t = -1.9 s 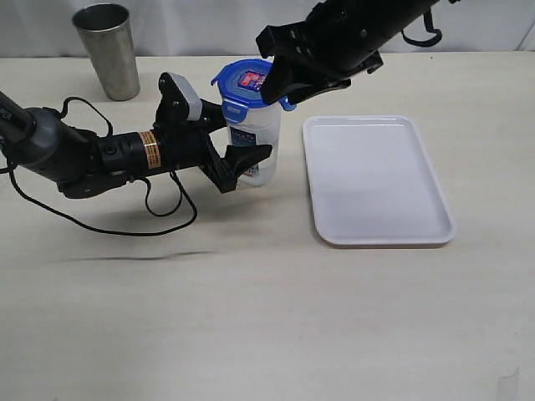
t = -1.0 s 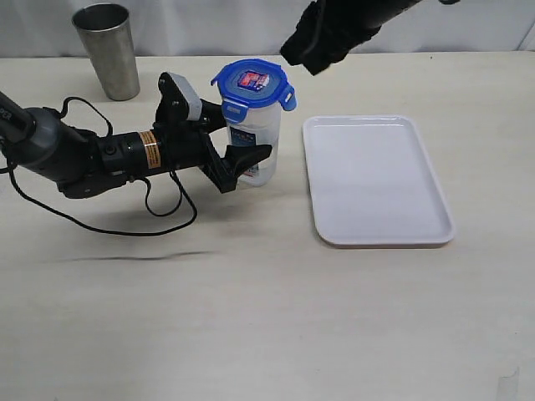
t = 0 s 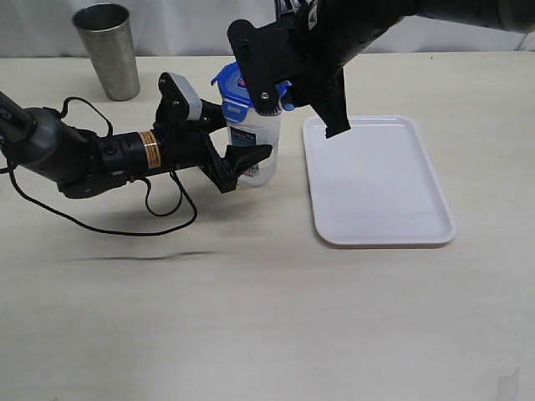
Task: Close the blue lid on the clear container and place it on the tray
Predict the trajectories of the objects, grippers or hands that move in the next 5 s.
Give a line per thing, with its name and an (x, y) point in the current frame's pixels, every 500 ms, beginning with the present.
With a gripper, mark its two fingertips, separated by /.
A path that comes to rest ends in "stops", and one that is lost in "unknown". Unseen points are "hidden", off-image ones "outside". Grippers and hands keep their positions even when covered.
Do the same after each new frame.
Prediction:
robot's right gripper: (286, 104)/(273, 72) (288, 111)/(275, 81) (282, 111)/(269, 85) (277, 116)/(266, 94) (276, 115)/(266, 95) (272, 121)/(262, 101) (267, 130)/(253, 93) (264, 144)/(252, 100) (257, 151)/(255, 104) (218, 91)/(239, 53) (226, 119)/(245, 90)

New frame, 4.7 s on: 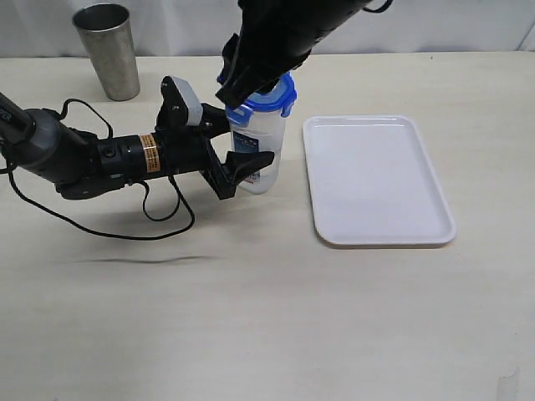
clear container with blue lid: (259, 130) (259, 130) (258, 130) (258, 130) (258, 130) (258, 129) (259, 132) (262, 138) (264, 155) (264, 167) (258, 167)
robot's left gripper: (250, 121)/(272, 156) (251, 122)/(274, 157) (250, 122)/(273, 156) (250, 122)/(273, 156) (249, 121)/(272, 154) (248, 121)/(272, 155) (250, 121)/(273, 155) (255, 126)/(274, 165) (267, 158)/(270, 206) stops
robot's right gripper: (221, 91)/(243, 63) (228, 121)/(246, 91) (231, 131)/(240, 97) (235, 133)/(241, 107) (238, 136)/(242, 109) (241, 136)/(243, 110) (236, 140)/(242, 102) (252, 82)/(283, 51) (281, 97)/(311, 89) (270, 131)/(299, 125) (274, 141)/(299, 134)

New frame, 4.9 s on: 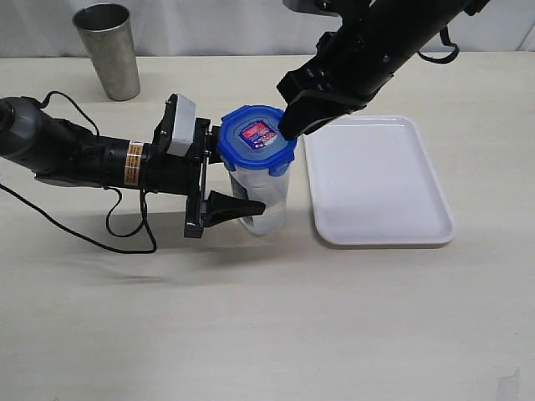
clear container with blue lid: (259, 167) (255, 167) (251, 167) (246, 169) (251, 163) (252, 151) (247, 146) stops
robot's left gripper: (266, 161)/(267, 210) (266, 161)/(267, 210) (262, 161)/(264, 209) (262, 163)/(262, 212) (263, 158)/(265, 207) (257, 144)/(263, 192) (254, 135)/(258, 188) (251, 129)/(256, 181) (252, 138)/(262, 182) stops
robot's right gripper: (278, 140)/(298, 135) (265, 137)/(289, 132) (254, 140)/(271, 139) (245, 148)/(261, 150) (262, 134)/(278, 133) (273, 116)/(297, 105) (267, 103)/(281, 66) (241, 59)/(256, 32) (231, 120)/(233, 117) (229, 123)/(231, 120) (233, 110)/(235, 107)

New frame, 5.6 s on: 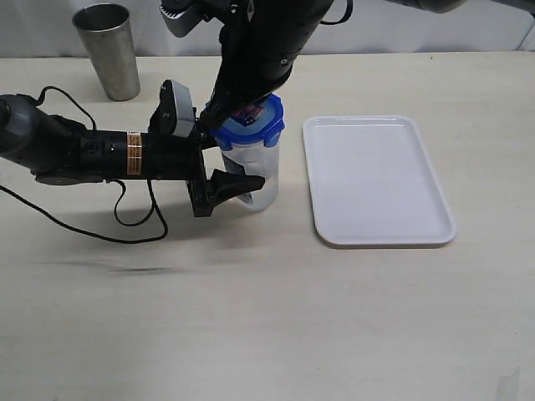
clear container with blue lid: (248, 149) (258, 145) (258, 145) (258, 146) (257, 153) (256, 168) (260, 179) (262, 184) (262, 187) (262, 191) (258, 185)
robot's left gripper: (252, 138)/(263, 181) (260, 123)/(279, 170) (261, 129)/(280, 174) (266, 132)/(285, 171) (267, 139)/(273, 189) (274, 158)/(263, 214) (274, 159)/(263, 215) (275, 160)/(264, 216) (275, 161)/(265, 217) stops
robot's right gripper: (236, 109)/(239, 107) (241, 110)/(243, 107) (241, 109)/(243, 107) (241, 110)/(243, 107) (235, 93)/(242, 84) (258, 172)/(254, 135) (245, 177)/(242, 145) (246, 182)/(244, 153) (248, 182)/(246, 156) (252, 190)/(250, 165) (262, 188)/(259, 165)

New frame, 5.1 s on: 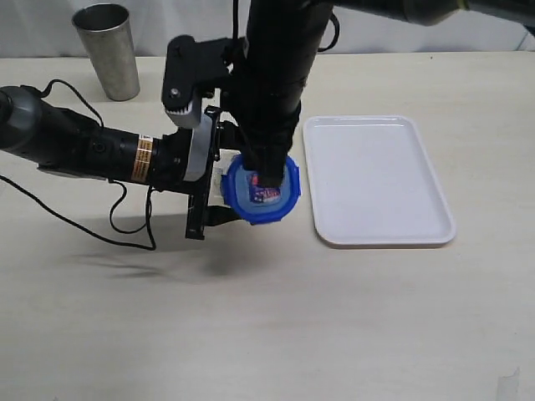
clear container with blue lid: (257, 183) (259, 154) (258, 145) (255, 144) (253, 143) (252, 137) (250, 130) stops
robot's left gripper: (273, 157)/(266, 216) (272, 136)/(278, 187) (269, 127)/(282, 172) (269, 126)/(282, 172) (269, 126)/(281, 172) (262, 113)/(281, 148) stops
robot's right gripper: (252, 174)/(251, 151) (258, 122)/(262, 101) (265, 60)/(280, 43) (309, 113)/(311, 111) (278, 107)/(281, 105) outside outside outside outside outside outside

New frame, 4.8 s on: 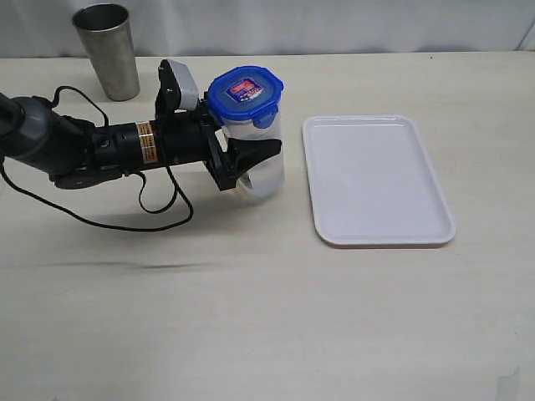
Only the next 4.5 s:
clear container with blue lid: (250, 129) (250, 129) (250, 129) (250, 129) (264, 120) (279, 110) (338, 81) (343, 80) (363, 85) (407, 113)
robot's left gripper: (260, 110)/(281, 144) (260, 110)/(281, 144) (260, 110)/(281, 144) (260, 110)/(281, 144) (260, 109)/(281, 143) (274, 95)/(297, 129) (348, 69)/(356, 120) (372, 66)/(344, 112) (377, 70)/(338, 107) (423, 75)/(439, 127)

